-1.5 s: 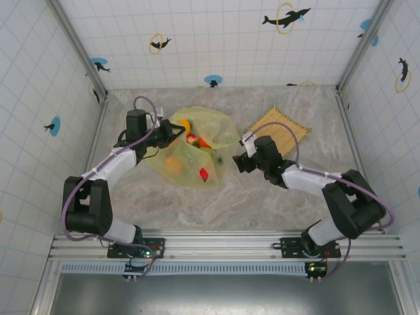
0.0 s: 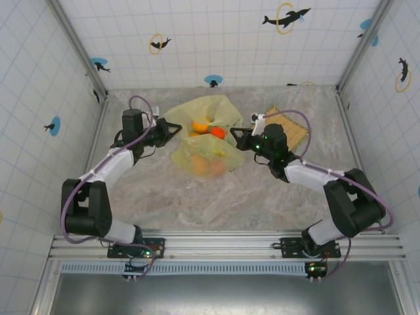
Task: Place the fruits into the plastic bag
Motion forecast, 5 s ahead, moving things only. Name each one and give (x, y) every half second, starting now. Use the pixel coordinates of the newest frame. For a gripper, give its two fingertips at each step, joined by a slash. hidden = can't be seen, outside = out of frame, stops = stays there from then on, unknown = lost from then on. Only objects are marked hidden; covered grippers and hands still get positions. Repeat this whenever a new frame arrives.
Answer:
translucent yellow plastic bag: (205, 136) (206, 131) (207, 125) (210, 123) (215, 130) (213, 132) stops
round orange: (199, 163) (204, 163) (209, 162) (214, 160) (219, 161) (212, 163) (206, 165) stops
red-orange fruit: (217, 133) (218, 130) (219, 127) (220, 125) (218, 129) (211, 128) (203, 128) stops
green pear: (217, 150) (215, 148) (213, 146) (218, 146) (223, 144) (220, 146) (216, 149) (218, 151) stops
pink-red peach: (217, 167) (220, 164) (222, 162) (227, 159) (235, 160) (229, 162) (224, 163) stops
robot's left gripper: (181, 127)/(181, 127) (176, 123)/(176, 123) (172, 112)/(172, 112) (183, 113)/(183, 113) (181, 123)/(181, 123) (163, 114)/(163, 114) (175, 128)/(175, 128) (164, 127)/(172, 119) (136, 146)/(151, 134) (112, 166)/(132, 154) (119, 171)/(141, 164)
robot's right gripper: (231, 130)/(231, 130) (234, 125)/(234, 125) (240, 110)/(240, 110) (238, 110)/(238, 110) (235, 119)/(235, 119) (241, 117)/(242, 117) (241, 121)/(242, 121) (248, 119)/(264, 115) (278, 131)/(304, 131) (293, 160)/(317, 163) (289, 165)/(312, 167)

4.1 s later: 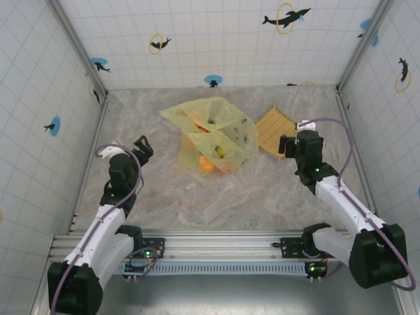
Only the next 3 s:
robot's left gripper: (128, 150)/(144, 137) (112, 168)/(133, 156) (120, 168)/(143, 162) (124, 166)/(146, 162) stops
robot's right gripper: (284, 136)/(310, 136) (292, 164)/(316, 166) (288, 164)/(311, 165) stops

